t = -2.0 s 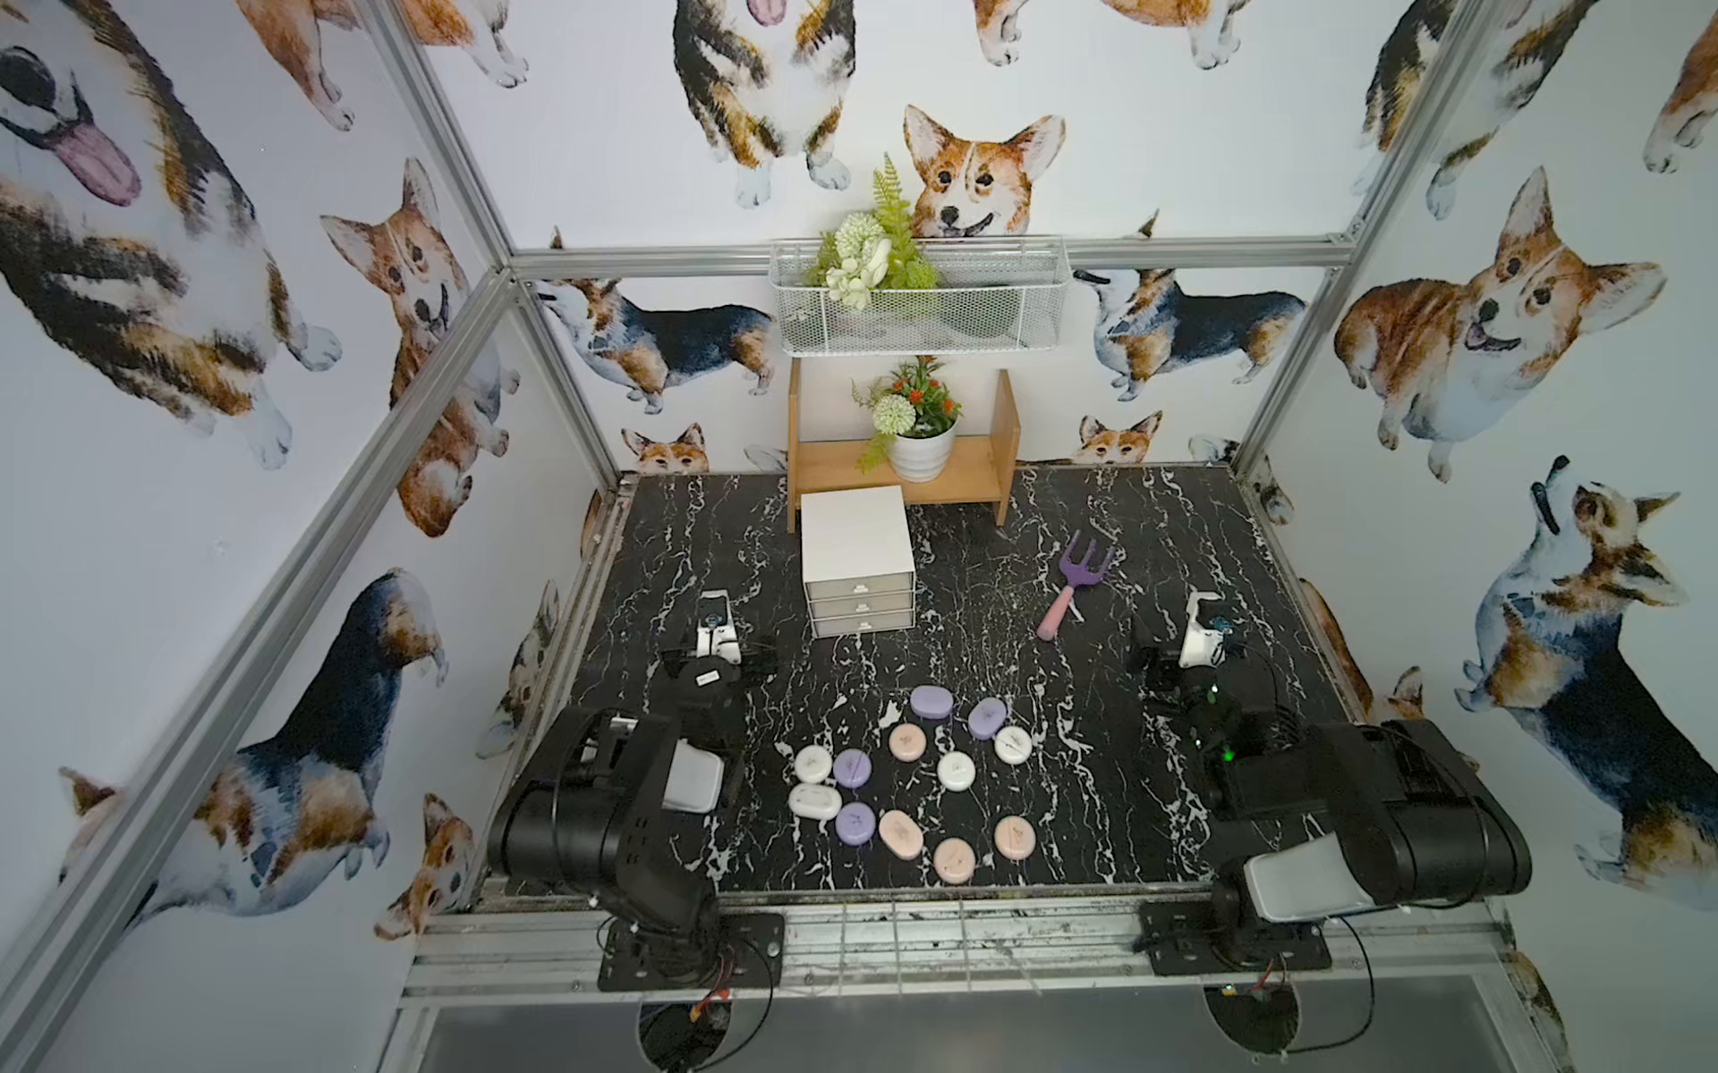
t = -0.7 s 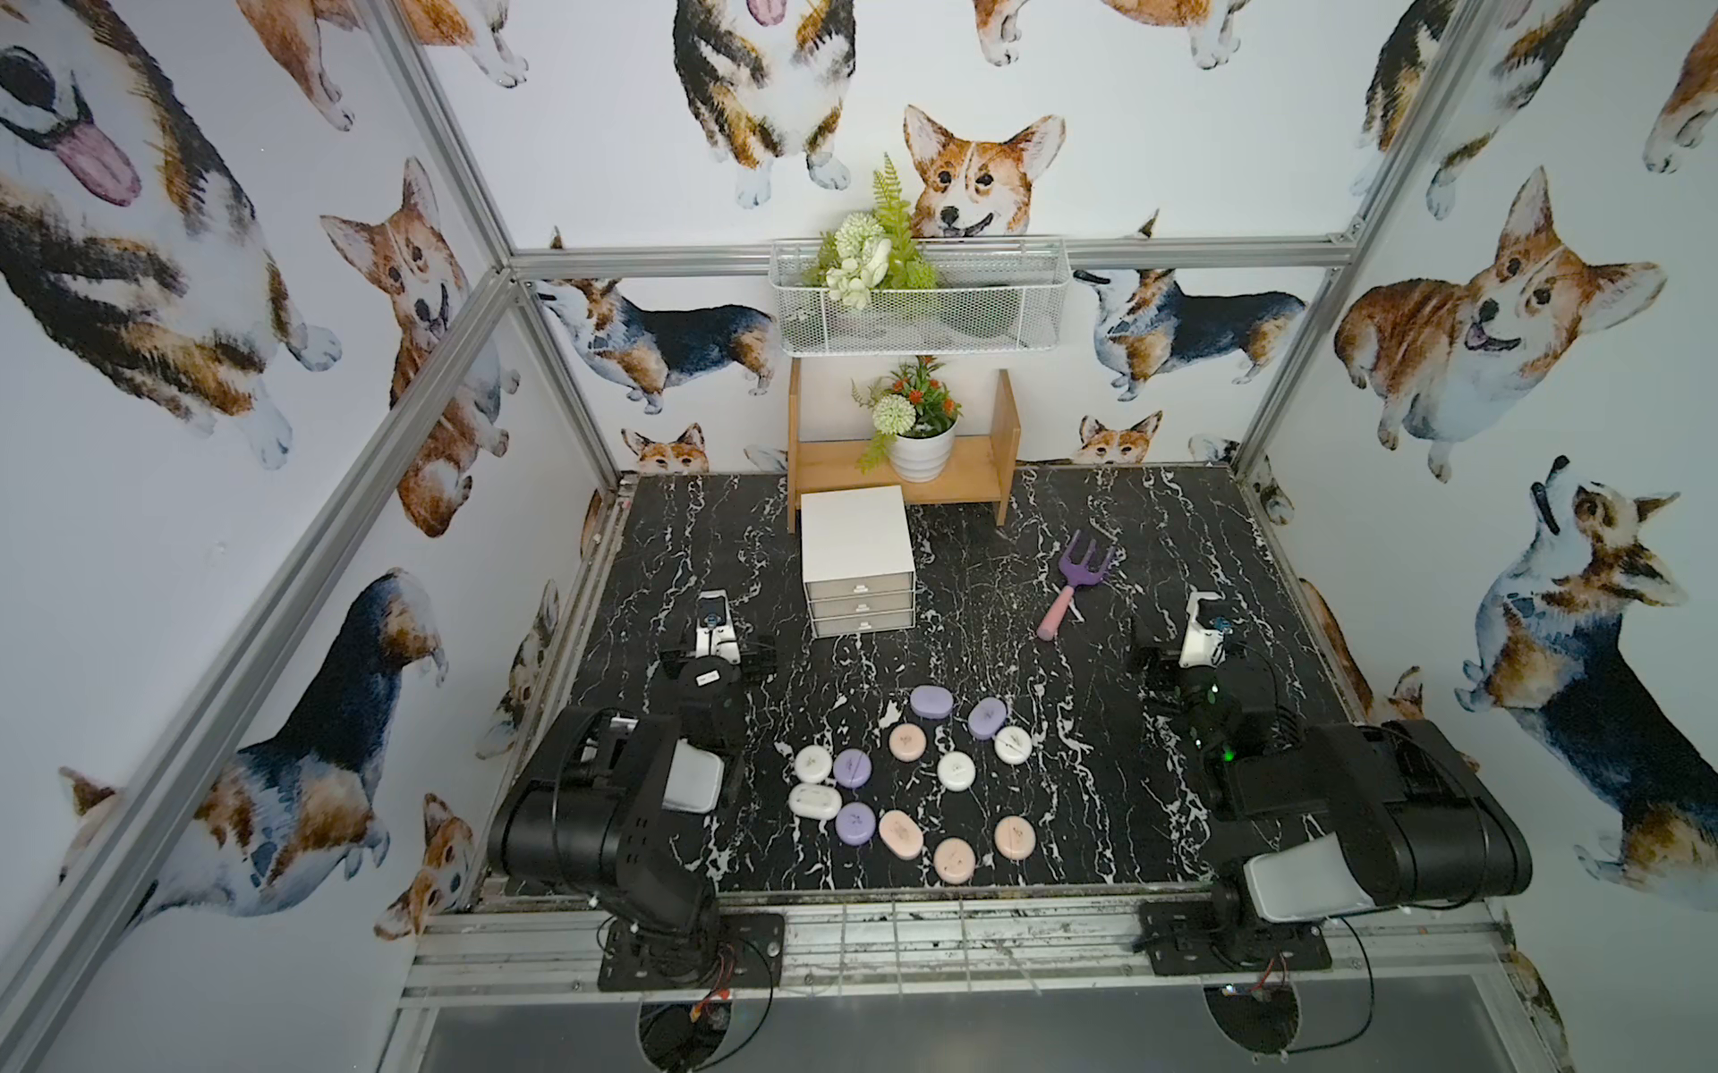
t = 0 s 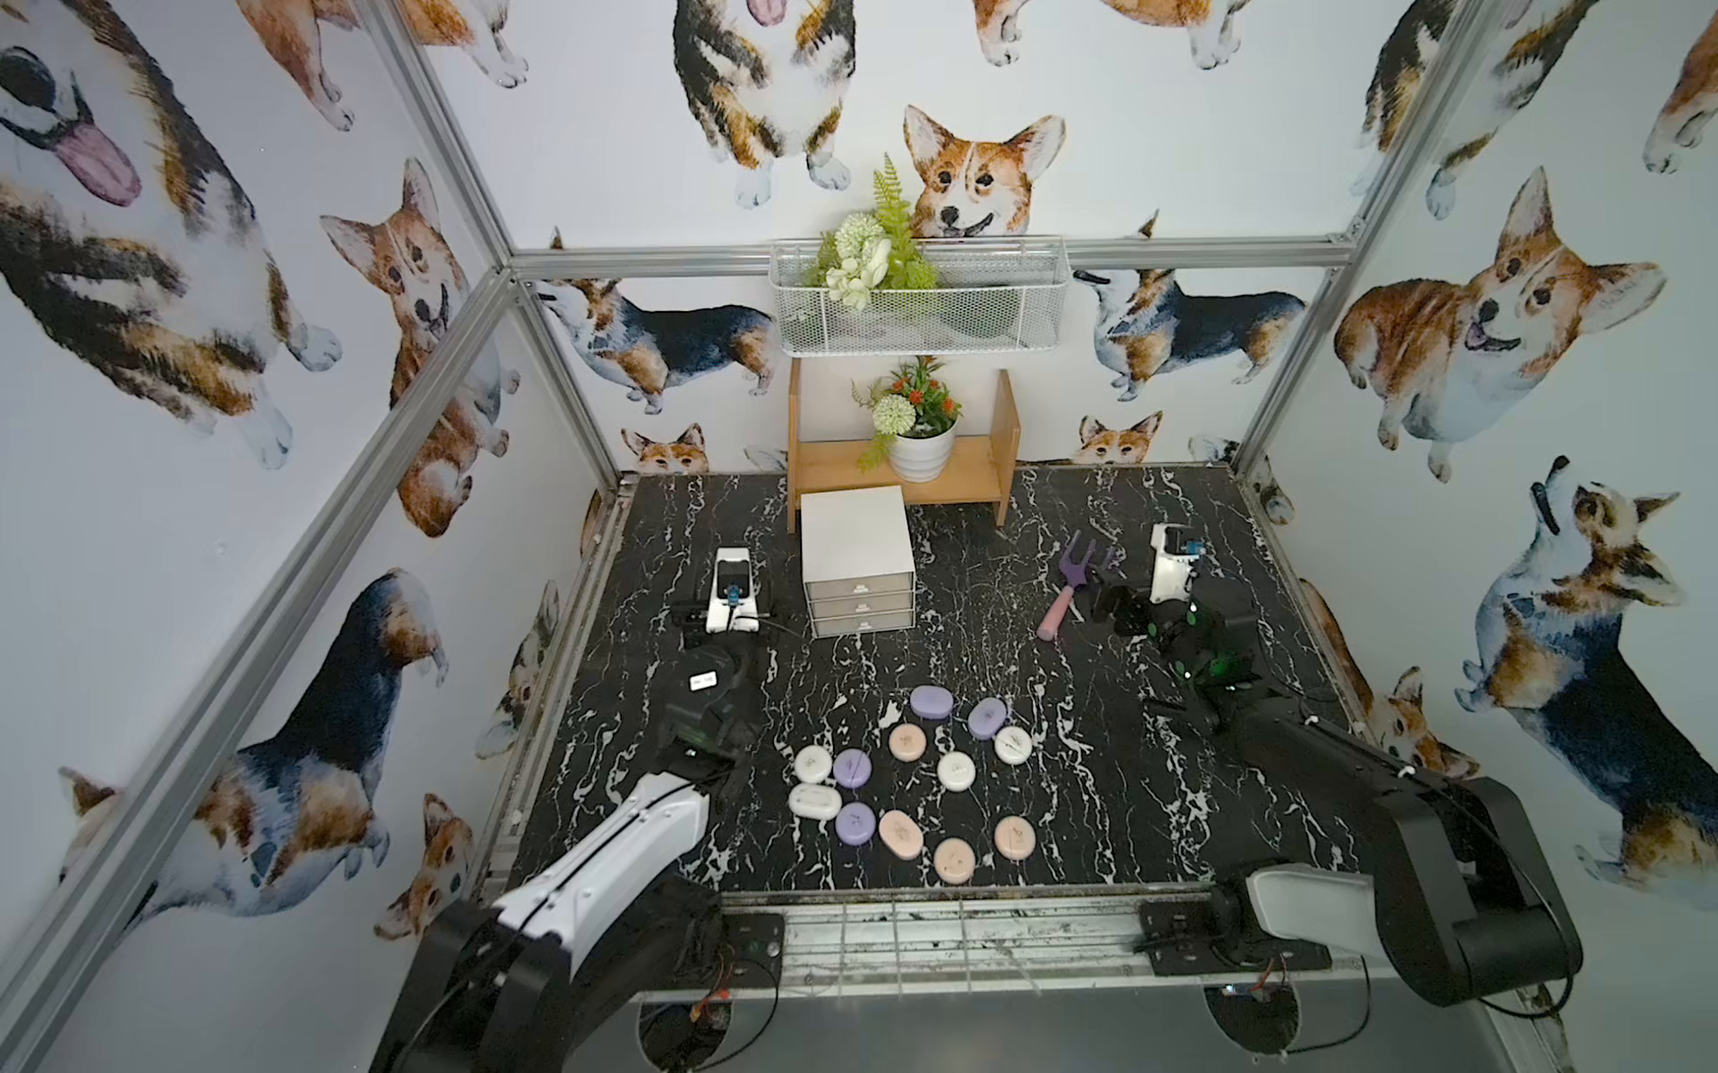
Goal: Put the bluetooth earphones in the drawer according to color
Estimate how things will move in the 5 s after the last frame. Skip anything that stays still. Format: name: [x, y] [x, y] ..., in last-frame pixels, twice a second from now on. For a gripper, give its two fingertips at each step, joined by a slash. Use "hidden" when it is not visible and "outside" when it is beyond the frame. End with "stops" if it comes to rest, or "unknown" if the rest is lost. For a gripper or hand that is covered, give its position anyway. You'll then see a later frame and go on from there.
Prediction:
white mini drawer unit: [856, 558] [856, 558] [856, 558] [856, 558] [854, 568] [860, 595] stops
left gripper: [674, 617]/[781, 617] [737, 549]/[798, 547] [797, 547]/[813, 518] [820, 567]/[823, 530] [824, 584]/[824, 549] [835, 616]/[831, 581] [829, 609]/[829, 571] stops
right gripper: [1087, 596]/[1184, 596] [1023, 545]/[1067, 530] [934, 523]/[948, 499] [904, 536]/[915, 509] [897, 544]/[908, 517] [901, 567]/[914, 540] [948, 523]/[956, 496] [966, 646]/[1001, 622] [915, 681]/[953, 663] [890, 654]/[923, 645] [884, 642]/[911, 636]

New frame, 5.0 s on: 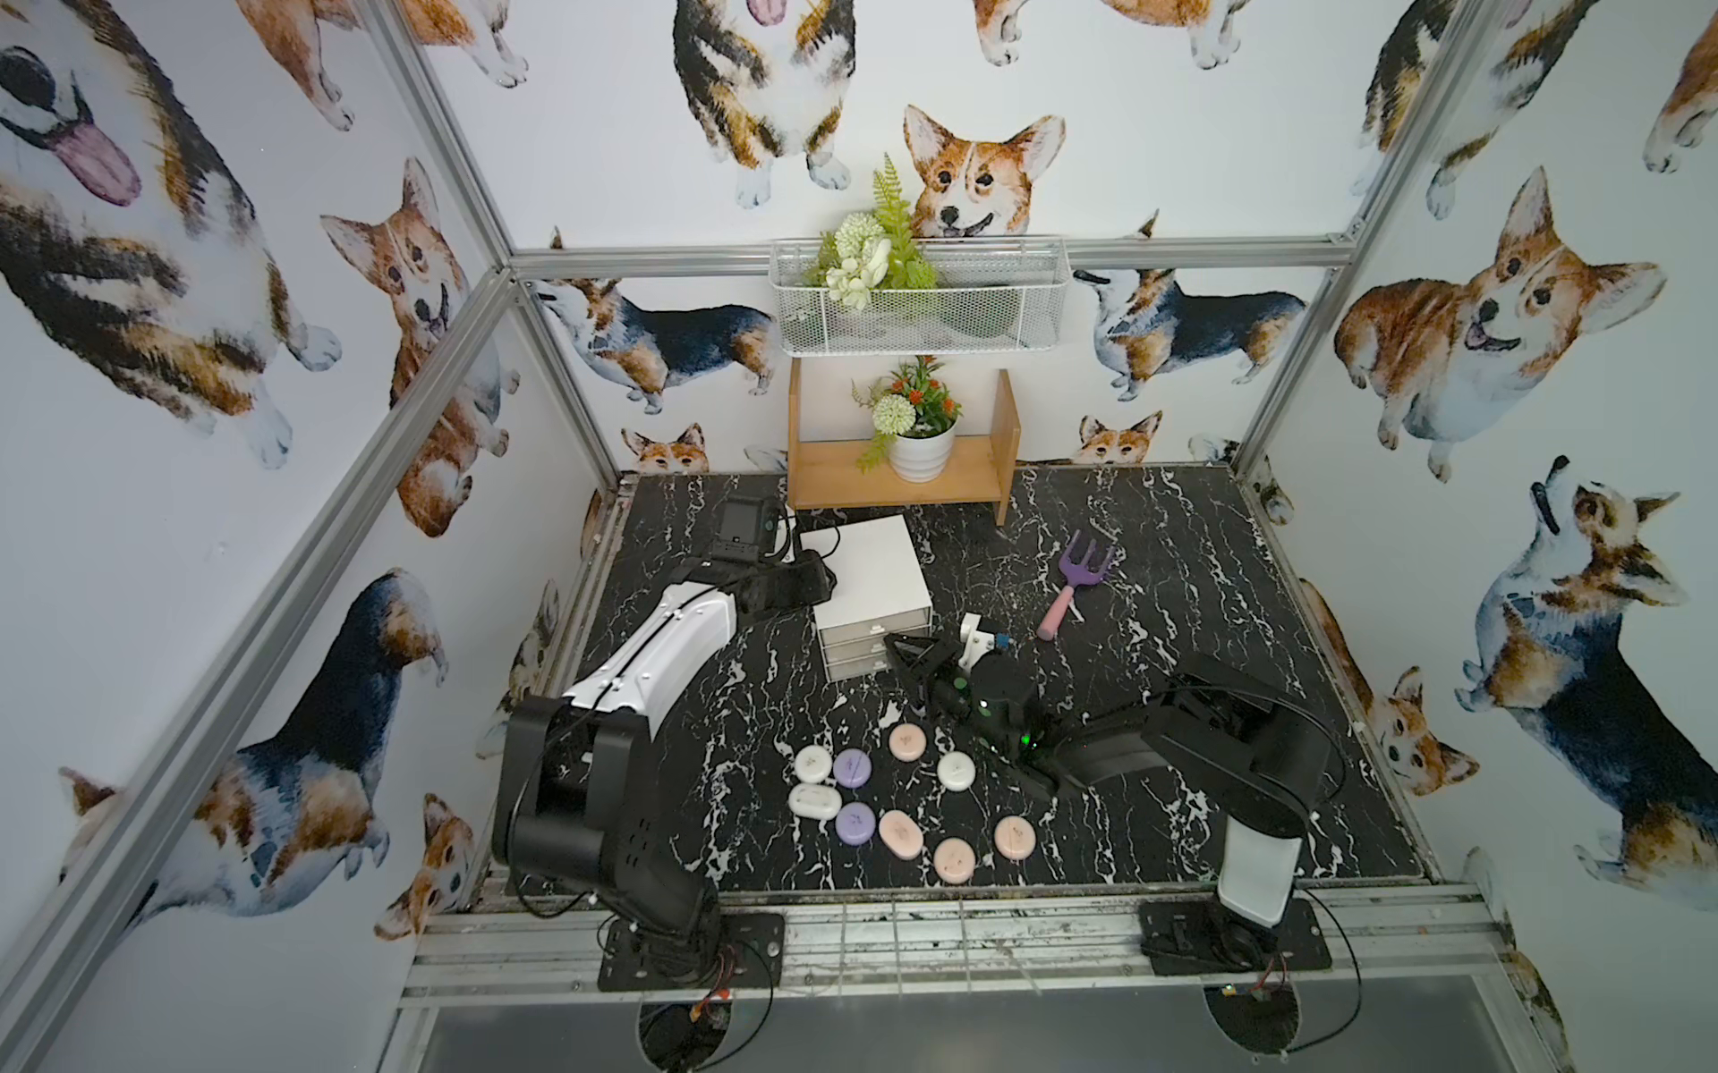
right gripper: [883, 641]/[910, 636] [878, 634]/[893, 629] [875, 632]/[885, 627] [875, 631]/[884, 626] [880, 648]/[888, 643] [885, 675]/[893, 670] [888, 695]/[896, 690] [891, 709]/[899, 704] [891, 713]/[899, 708] [909, 725]/[938, 712] [954, 728]/[987, 707]

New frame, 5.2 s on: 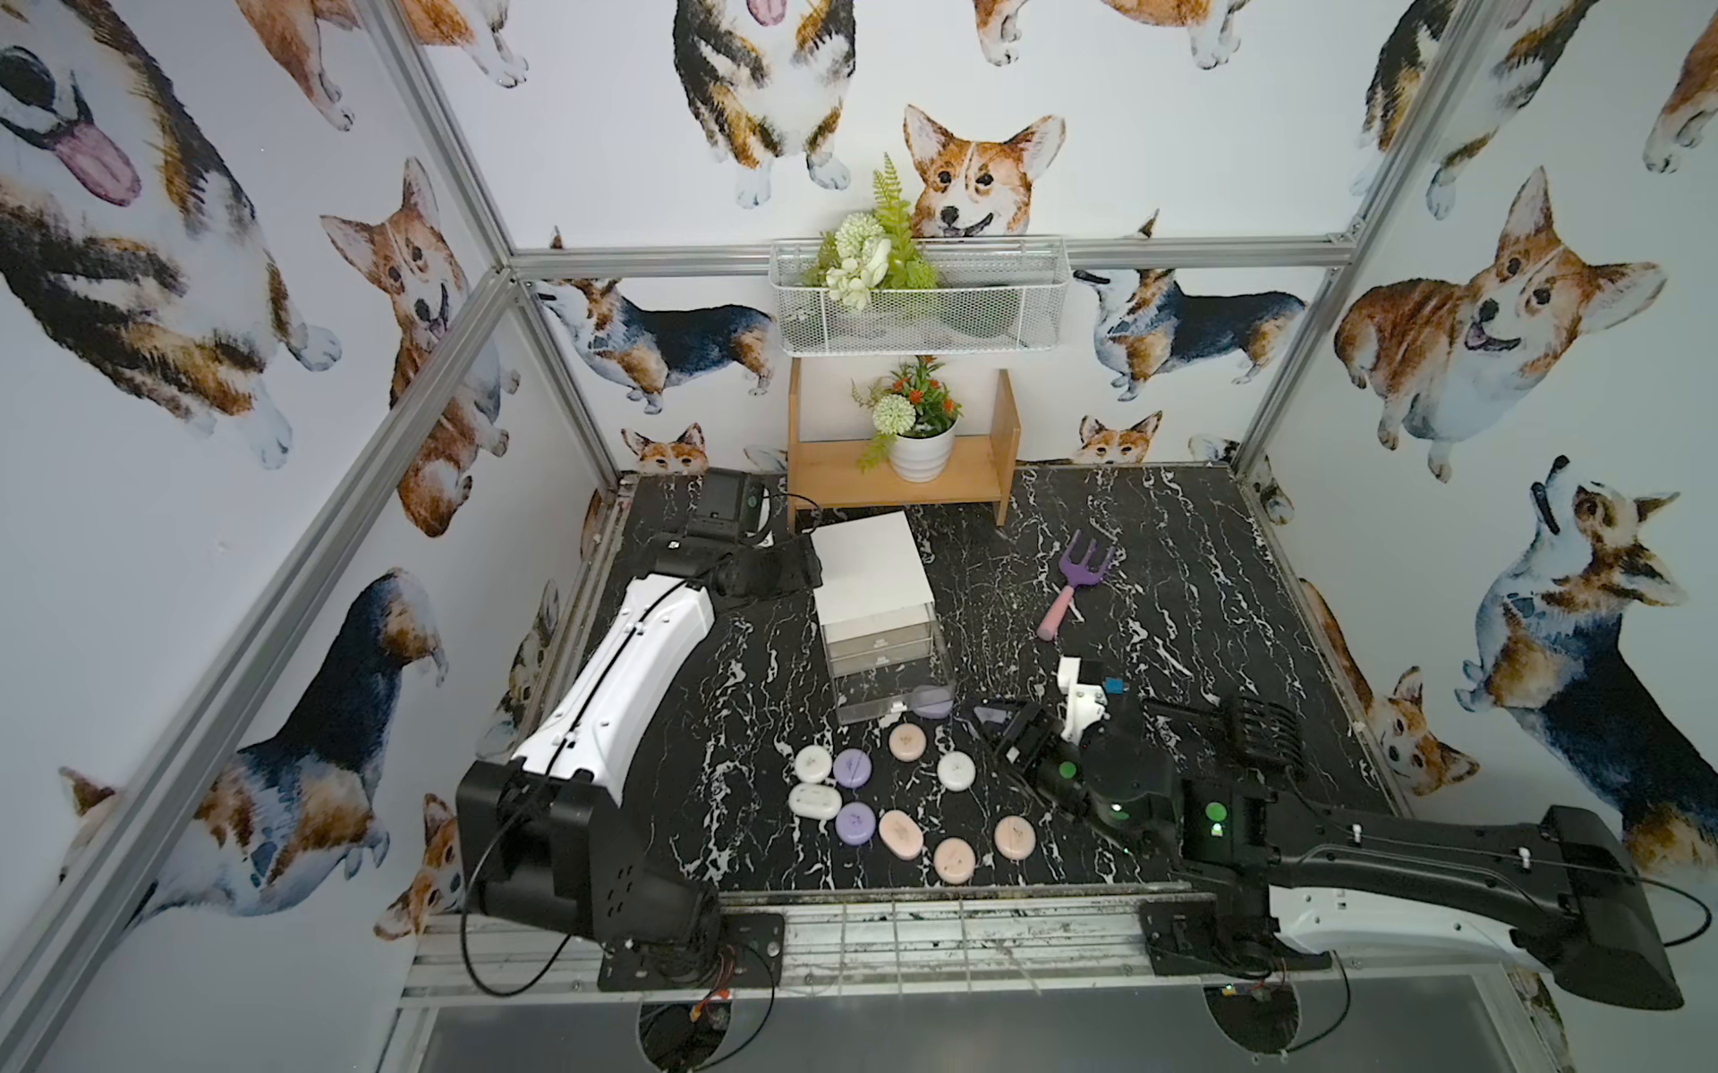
purple oval earphone case: [988, 716] [988, 716] [988, 716] [988, 716] [990, 714] [992, 704] [970, 612] [893, 643] [872, 665] stops
left gripper: [816, 587]/[811, 550] [766, 655]/[768, 618] [760, 697]/[760, 663] stops
right gripper: [972, 730]/[1007, 705] [1043, 689]/[1067, 668] [996, 687]/[1023, 697] [980, 695]/[1014, 710] [973, 701]/[1010, 715] [976, 696]/[1010, 708] [959, 603]/[981, 628] [878, 635]/[906, 655] [855, 657]/[887, 670] [842, 659]/[883, 670] [845, 645]/[887, 657]

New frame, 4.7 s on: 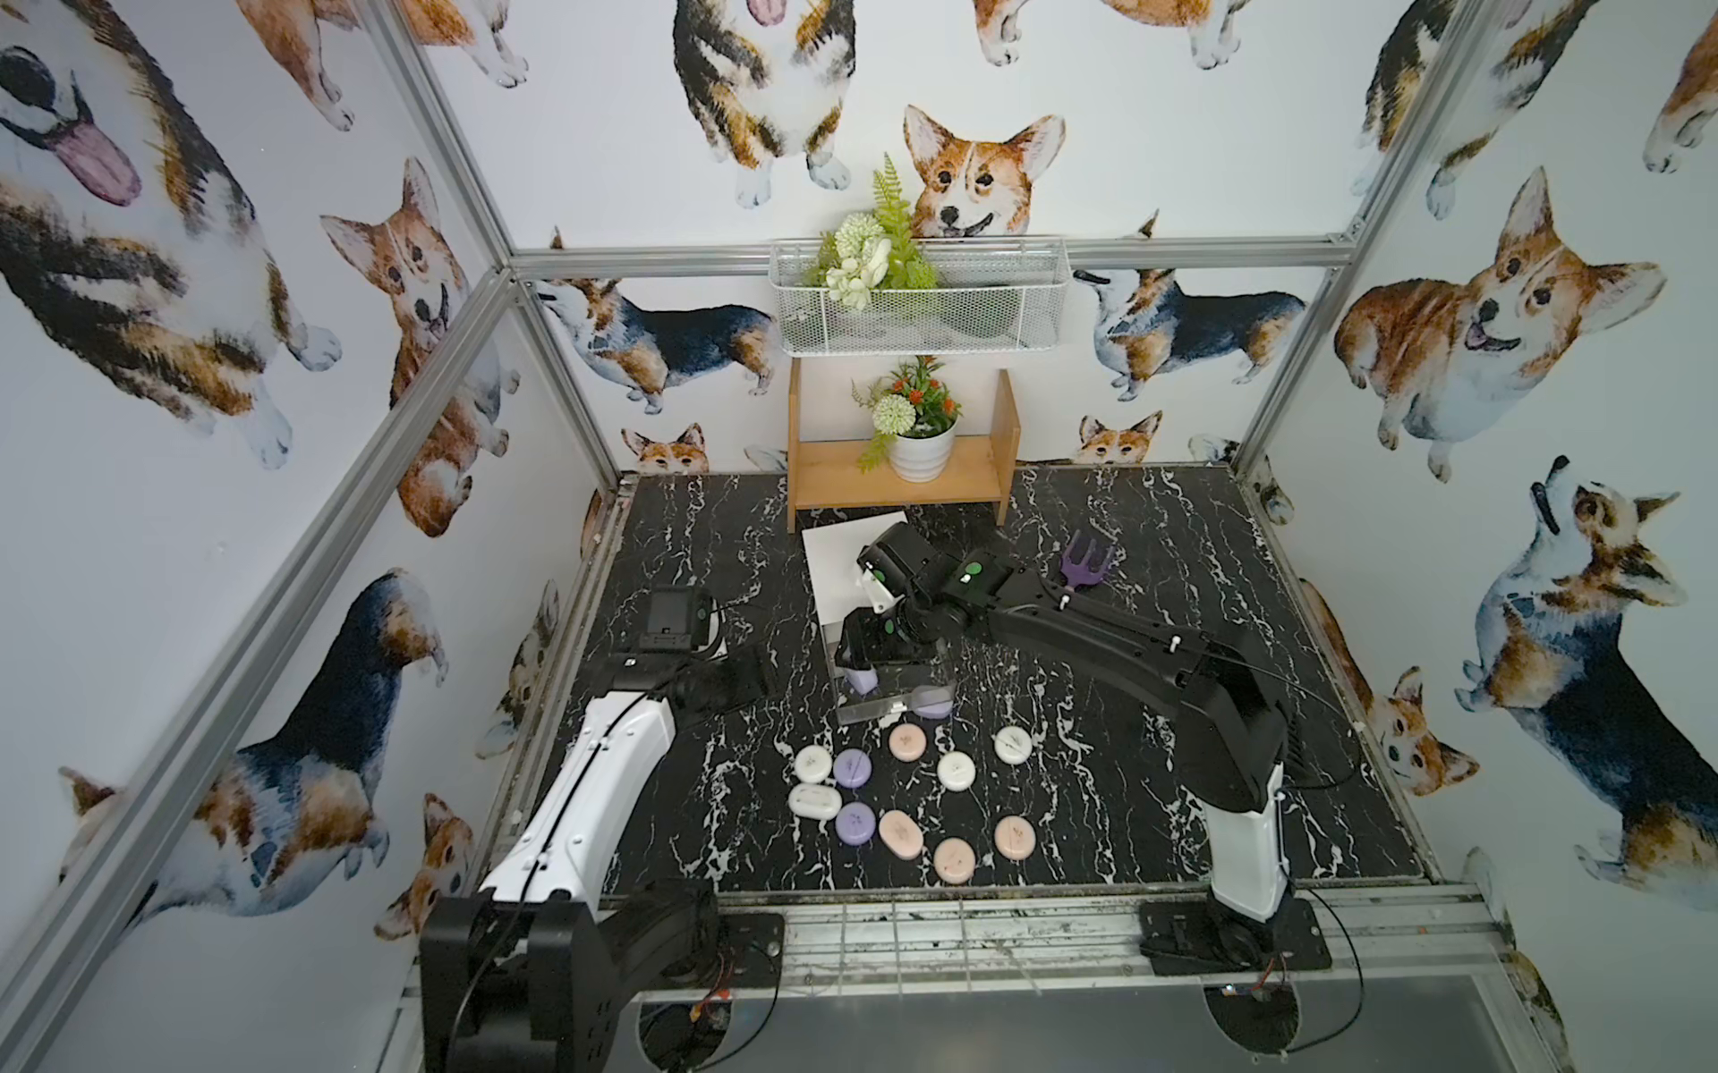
right gripper: [838, 657]/[883, 668] [848, 638]/[889, 652] [852, 656]/[889, 665] [871, 661]/[901, 667] [888, 659]/[914, 666] [895, 658]/[919, 668] [976, 664]/[1002, 677] [970, 674]/[997, 692] [961, 678]/[984, 701] [958, 680]/[976, 709] [954, 681]/[969, 714]

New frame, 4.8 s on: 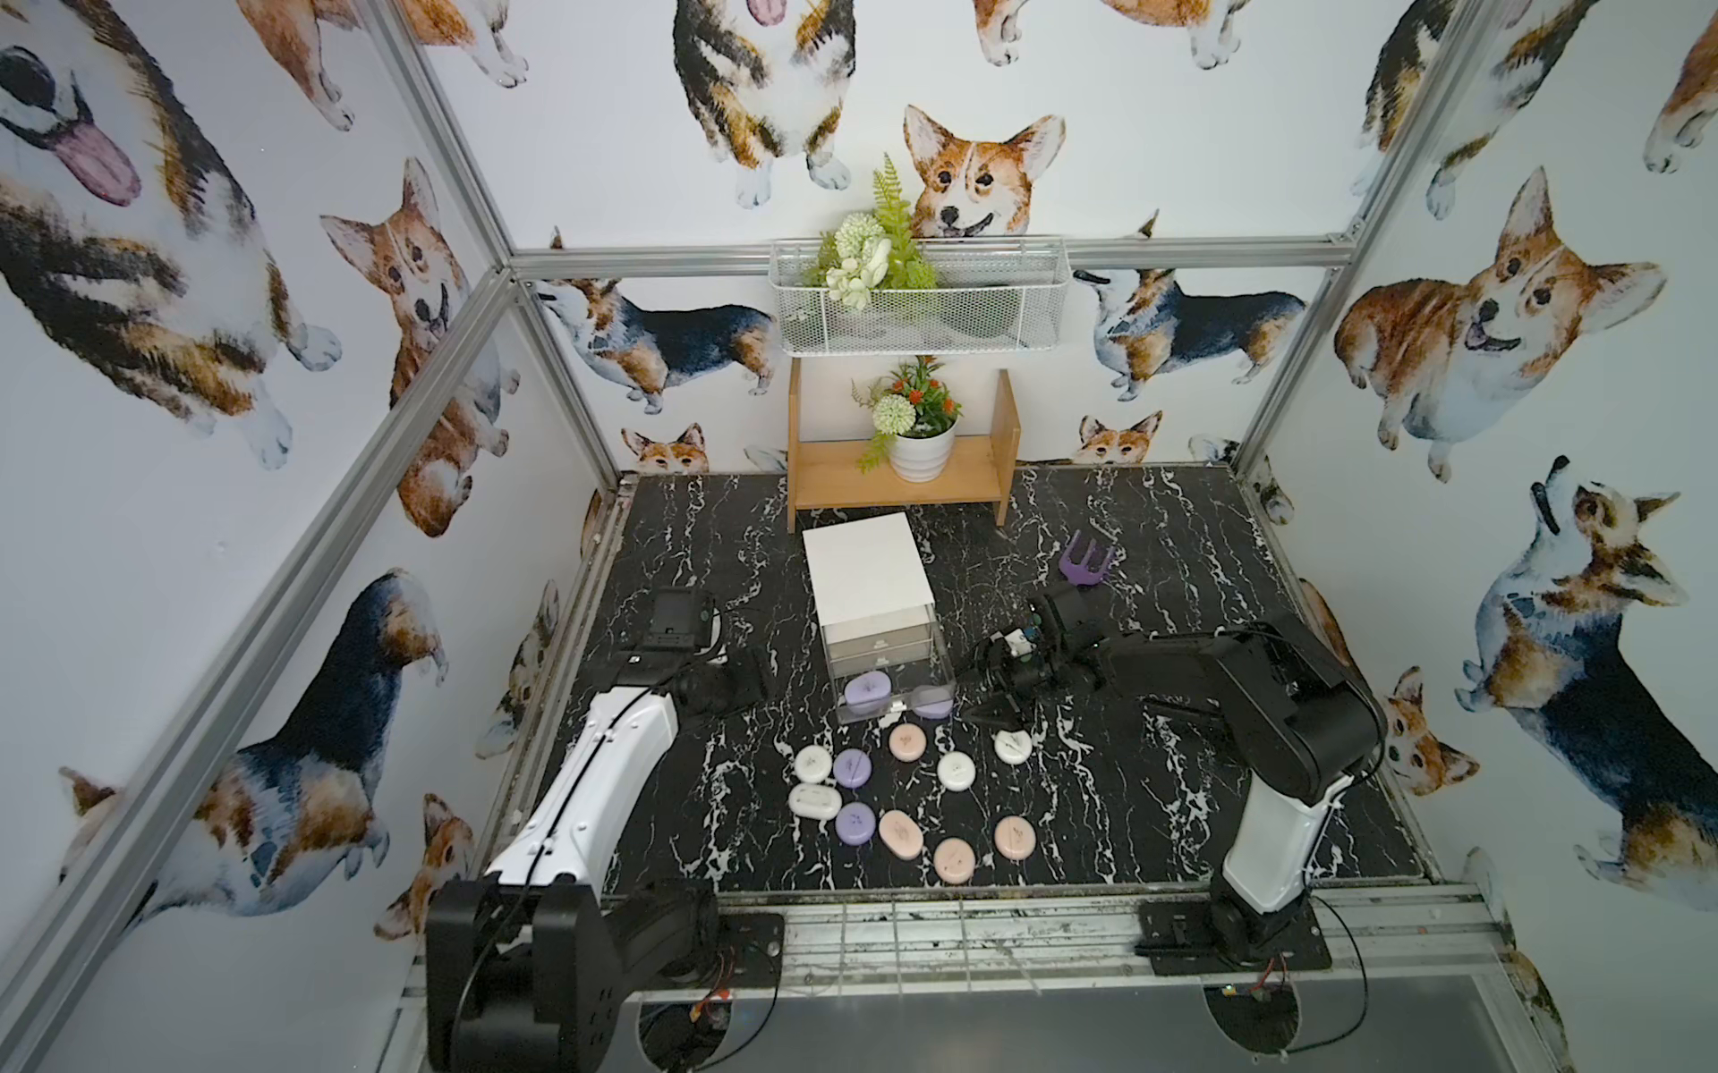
left gripper: [762, 700]/[760, 665] [762, 700]/[760, 665] [762, 700]/[760, 665] [761, 702]/[758, 667] [769, 719]/[763, 681] [791, 783]/[795, 741] [820, 826]/[838, 789] [848, 845]/[875, 815] [840, 840]/[874, 815] [840, 841]/[872, 818] [833, 848]/[866, 830]
right gripper: [956, 681]/[972, 714] [952, 681]/[964, 715] [954, 680]/[964, 716] [960, 664]/[984, 695] [985, 635]/[1018, 660] [1007, 614]/[1044, 640] [1019, 606]/[1057, 634] [1028, 601]/[1069, 630] stops

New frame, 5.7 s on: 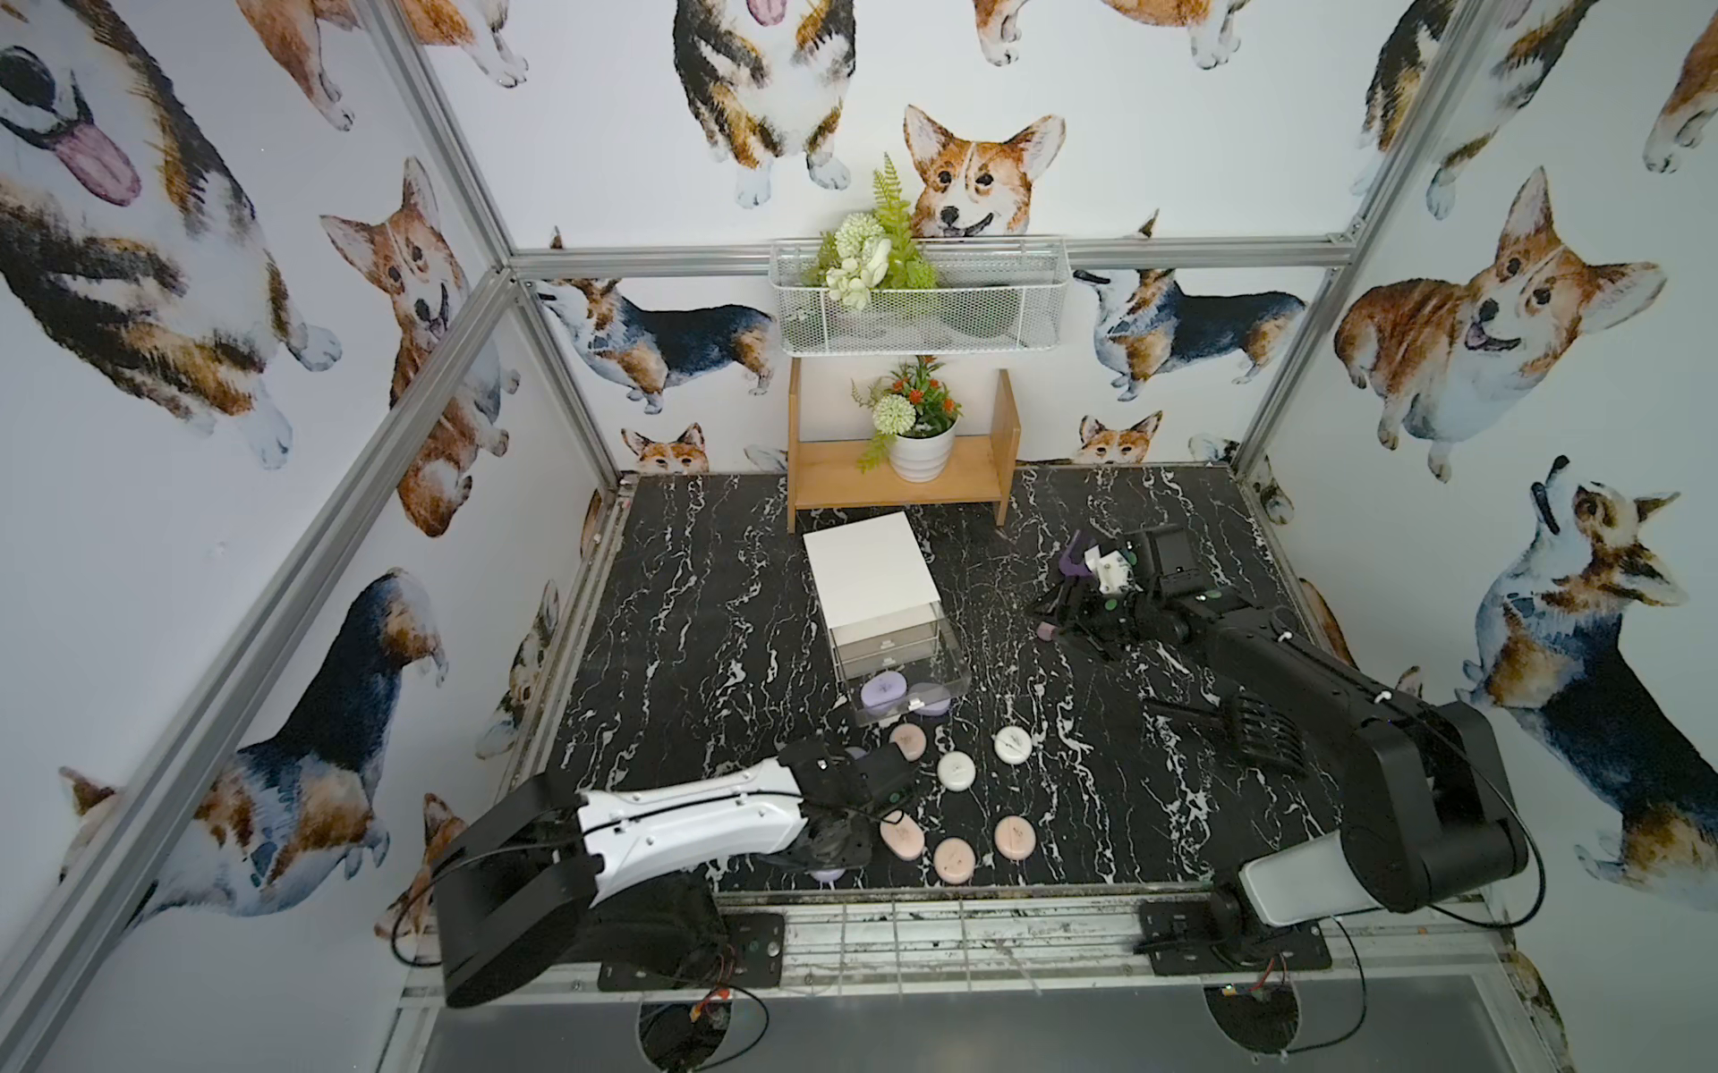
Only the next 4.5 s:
purple round earphone case: [827, 864] hidden hidden [917, 645] [917, 647] [915, 644] [915, 646] [915, 646] [915, 646] [917, 687]
left gripper: [808, 864]/[848, 864] [863, 708]/[902, 711] [899, 621]/[936, 628] [902, 634]/[940, 646] [900, 635]/[943, 653] [897, 630]/[948, 655] [889, 609]/[937, 622] [795, 756]/[840, 765] [819, 773]/[864, 783] [830, 780]/[876, 795]

